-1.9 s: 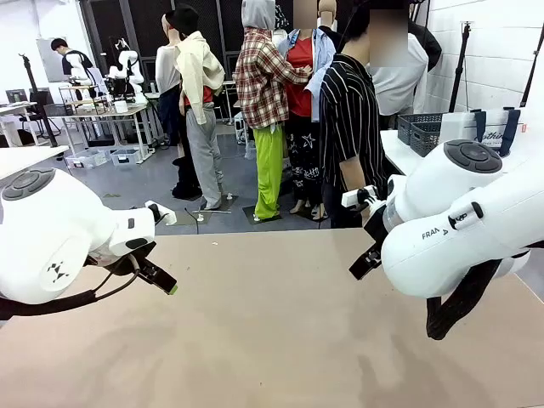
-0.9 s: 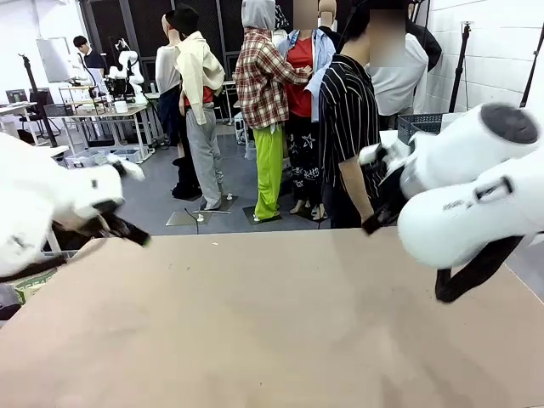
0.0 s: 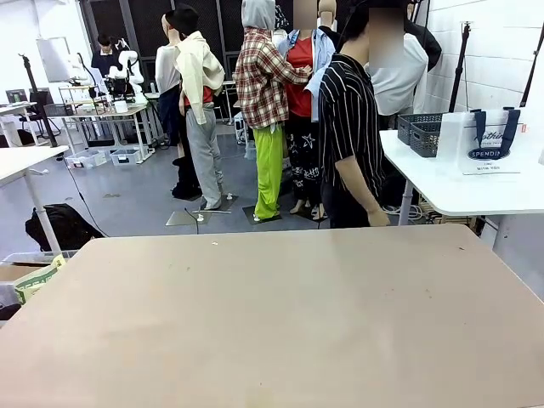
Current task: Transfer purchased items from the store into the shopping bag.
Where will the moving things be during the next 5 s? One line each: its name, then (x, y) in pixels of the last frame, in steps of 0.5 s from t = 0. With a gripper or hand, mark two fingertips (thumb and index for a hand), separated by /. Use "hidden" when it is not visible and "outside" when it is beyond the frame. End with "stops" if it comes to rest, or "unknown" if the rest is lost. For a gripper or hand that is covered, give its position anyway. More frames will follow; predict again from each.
white shopping bag with blue handles: (488, 142) (488, 142) (487, 141) (470, 130) (434, 116) (397, 114) (356, 119) (294, 140) (254, 162) (248, 206) (251, 267)
hand on the left: (389, 226)/(384, 235) (422, 164)/(429, 171) (444, 149)/(457, 154) (430, 145)/(442, 150) (392, 139)/(406, 143) (356, 142)/(368, 145) (317, 146)/(327, 150) (286, 152)/(293, 156) outside (267, 191)/(256, 197) (260, 204)/(250, 212)
hand on the right: outside outside outside outside (375, 197)/(377, 203) (364, 204)/(367, 209) (353, 213)/(357, 217) (354, 225)/(359, 231) (358, 232)/(363, 239) outside outside

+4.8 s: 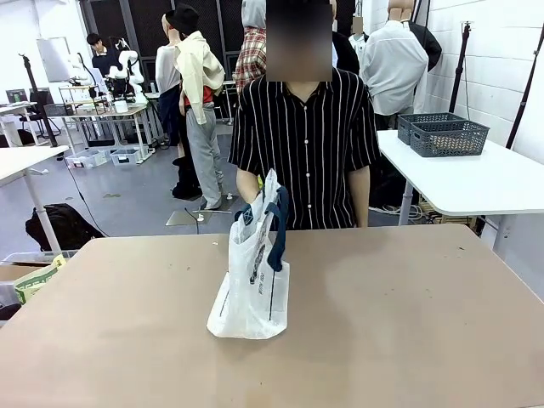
left gripper: outside outside outside outside outside outside outside (162, 153)/(130, 168) (181, 159)/(151, 174) (214, 169)/(186, 183) (247, 178)/(221, 193)
right gripper: outside outside outside outside outside outside outside (354, 173)/(367, 198) (334, 179)/(351, 201) (300, 187)/(324, 207) (266, 196)/(297, 212)
hand on the left: (260, 204)/(250, 212) outside outside outside outside outside outside (314, 233)/(309, 241) outside outside outside

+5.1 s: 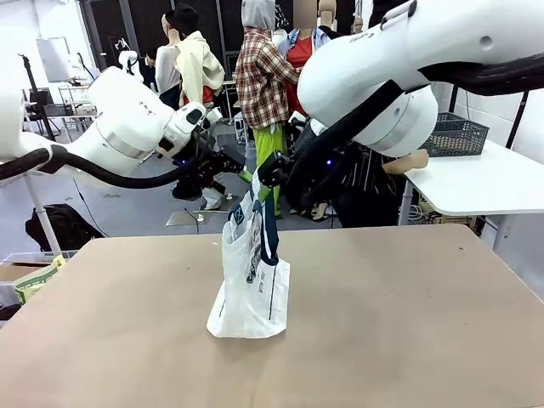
white shopping bag with blue handles: (251, 267) (251, 270) (251, 270) (251, 270) (251, 271) (251, 272) (245, 265) (236, 254) (226, 242) (219, 246) (212, 255)
dark gray plastic basket: (448, 139) (448, 139) (448, 139) (446, 140) (442, 141) (438, 142) (430, 144) (419, 147) (408, 150) (389, 164) (368, 180)
brown notebook: hidden hidden hidden hidden hidden hidden hidden hidden (402, 156) (384, 168) (362, 183)
left gripper: (253, 180)/(228, 195) (258, 182)/(233, 197) (257, 176)/(233, 194) (256, 185)/(233, 200) (254, 187)/(233, 204) (252, 189)/(233, 208) (239, 191)/(223, 207) (217, 192)/(207, 203) (196, 194)/(191, 199) (181, 202)/(177, 205) (167, 210)/(164, 213)
right gripper: (259, 198)/(292, 213) (251, 202)/(287, 216) (244, 199)/(282, 215) (244, 203)/(281, 218) (244, 209)/(281, 224) (243, 216)/(280, 230) (247, 217)/(277, 229) (254, 214)/(272, 222) (260, 211)/(268, 215) (258, 214)/(262, 217) (253, 218)/(257, 222)

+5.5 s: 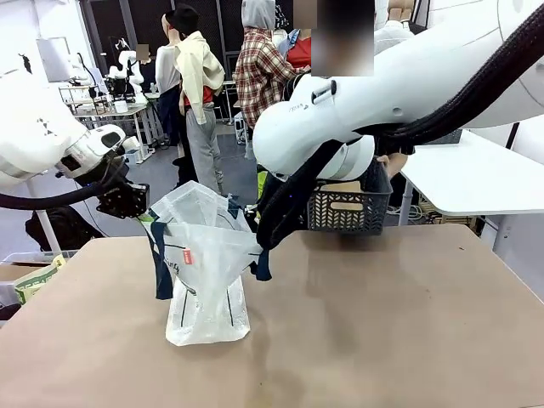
dark gray plastic basket: (347, 196) (356, 218) (366, 240) (372, 254) stops
brown notebook: (339, 197) (346, 222) (354, 246) (359, 261) (360, 263) (360, 263) (360, 263) (360, 263) (360, 264) (359, 209) (292, 134)
hand on the left: outside outside (317, 201)/(316, 228) (320, 209)/(318, 238) (320, 212)/(319, 241) (320, 212)/(319, 241) (323, 210)/(318, 238) (326, 206)/(318, 233) (348, 248)/(369, 258) (335, 201)/(349, 200) (268, 123)/(272, 123)
hand on the right: (378, 159)/(388, 178) (382, 175)/(393, 192) (387, 191)/(399, 207) (394, 205)/(406, 221) (395, 209)/(407, 224) stops

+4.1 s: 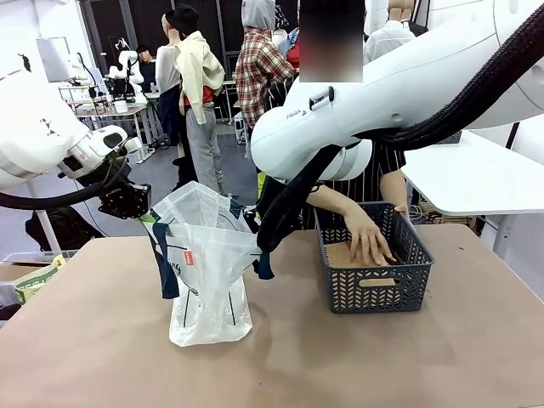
brown notebook: (360, 264) (359, 195) (270, 118) (220, 165) (213, 235) (212, 263) stops
black device with bundled cable: hidden (358, 269) (358, 269) (358, 269) (358, 269) (358, 269) (358, 269) (358, 269) (365, 264) (340, 192) (243, 173)
hand on the left: (353, 256)/(379, 263) (331, 188)/(341, 184) (248, 106)/(252, 108) (216, 124)/(208, 137) (210, 164)/(192, 181) (266, 186)/(258, 197) (327, 213)/(337, 219) (335, 266)/(354, 276) (339, 263)/(365, 269) (313, 200)/(333, 200) (222, 170)/(240, 172)

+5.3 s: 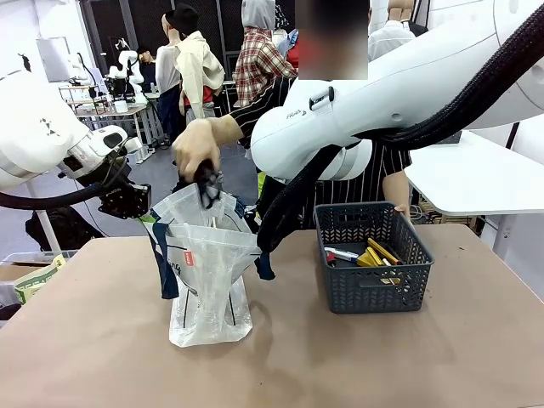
black device with bundled cable: (206, 181) (197, 251) hidden hidden hidden hidden hidden hidden hidden hidden hidden
thin white pen: (388, 266) (388, 266) (388, 266) (388, 266) (388, 266) (388, 266) (386, 267) (374, 260) (324, 205) (227, 182) (209, 219)
gray pen with red tip: hidden hidden hidden hidden hidden hidden hidden hidden (334, 196) (238, 174) (223, 217)
hand on the left: (189, 177)/(214, 173) (189, 235)/(208, 233) (227, 185)/(238, 185) (275, 203)/(288, 206) (326, 237)/(343, 244) (367, 264)/(387, 275) (365, 262)/(383, 273) (358, 250)/(377, 257) (318, 200)/(329, 202) (244, 169)/(231, 183) (230, 215)/(213, 227)

